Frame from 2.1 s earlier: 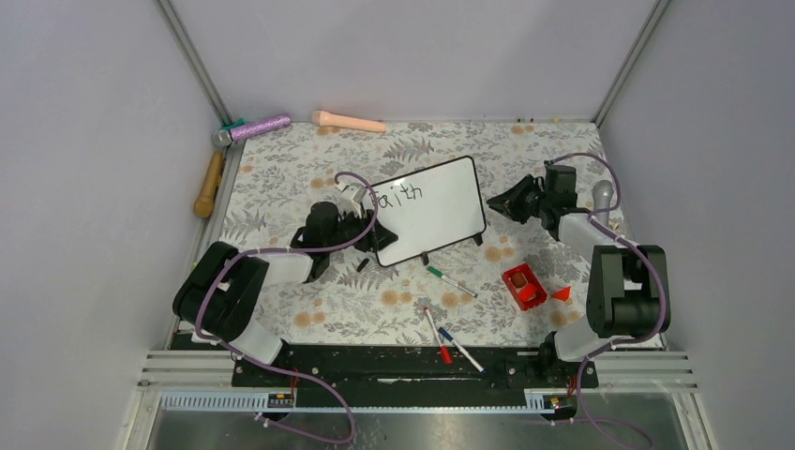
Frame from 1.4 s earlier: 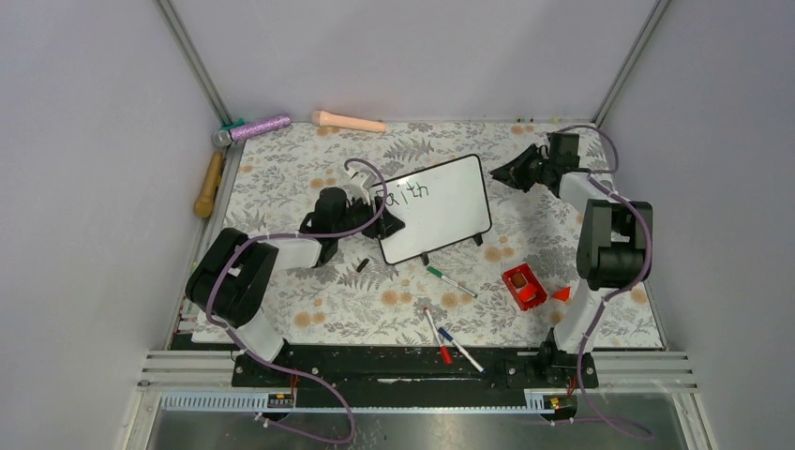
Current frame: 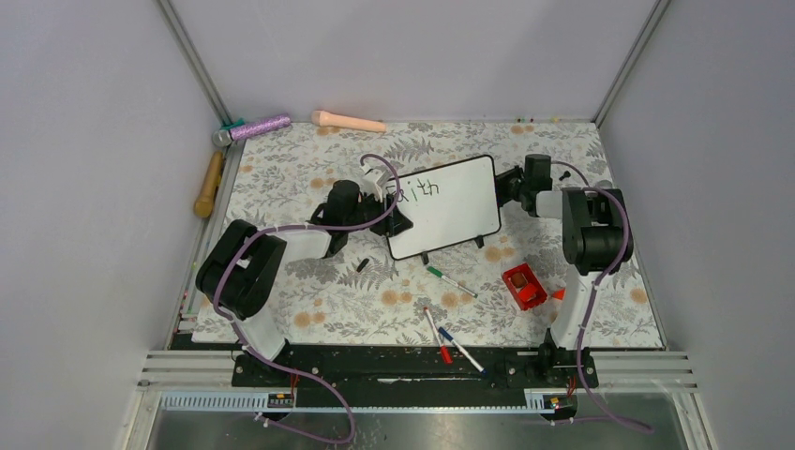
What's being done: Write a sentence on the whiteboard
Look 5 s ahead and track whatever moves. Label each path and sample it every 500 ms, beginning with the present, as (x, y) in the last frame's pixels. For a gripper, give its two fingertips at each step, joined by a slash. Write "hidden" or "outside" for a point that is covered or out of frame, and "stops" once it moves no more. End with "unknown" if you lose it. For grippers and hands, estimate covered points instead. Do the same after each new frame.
white marker with black tip: hidden hidden hidden hidden hidden (483, 200) (458, 215) (446, 219) (441, 215) (436, 212) hidden
robot's left gripper: (403, 220)/(412, 224) (404, 220)/(412, 224) (400, 219)/(414, 226) (390, 219)/(412, 229) (370, 214)/(397, 223) (372, 229)/(395, 234) (374, 228)/(396, 233) (376, 227)/(398, 231) stops
robot's right gripper: (472, 184)/(472, 186) (480, 197)/(480, 199) (486, 209)/(486, 210) (508, 190)/(508, 191) (533, 185)/(534, 187) (482, 198)/(484, 199) (445, 221)/(447, 220) (439, 218)/(441, 218) (436, 216)/(438, 215) (431, 209)/(434, 208) (423, 217)/(425, 216)

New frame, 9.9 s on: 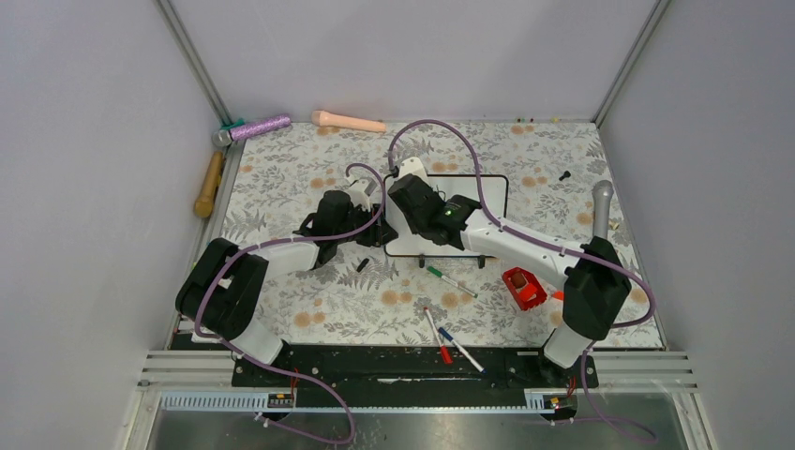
robot's right gripper: (420, 215)/(422, 214) (422, 212)/(424, 212) (426, 213)/(428, 212) (428, 222)/(430, 221) (433, 220)/(435, 220) stops

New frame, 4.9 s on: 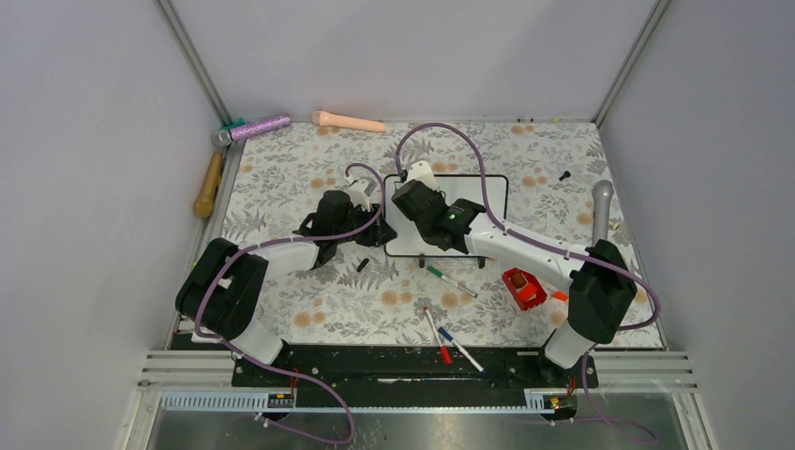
robot's right gripper: (433, 217)/(434, 216) (435, 216)/(437, 215) (439, 217)/(441, 216) (442, 217)/(444, 216) (440, 210)/(442, 210) (437, 212)/(439, 211) (434, 214)/(436, 213) (436, 220)/(438, 219) (438, 221)/(440, 220) (440, 222)/(442, 221) (450, 222)/(452, 221)

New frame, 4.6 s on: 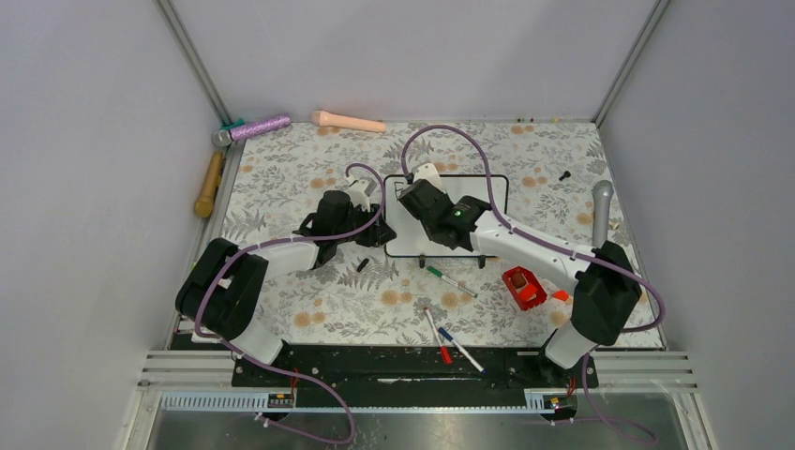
robot's right gripper: (441, 222)/(443, 221) (450, 220)/(452, 219) (449, 220)/(451, 219) (446, 213)/(448, 212) (448, 215)/(450, 215) (451, 222)/(453, 222) (453, 218)/(455, 217) (454, 214)/(456, 213) (455, 213)/(457, 212) (458, 219)/(460, 218) (460, 218)/(462, 218)

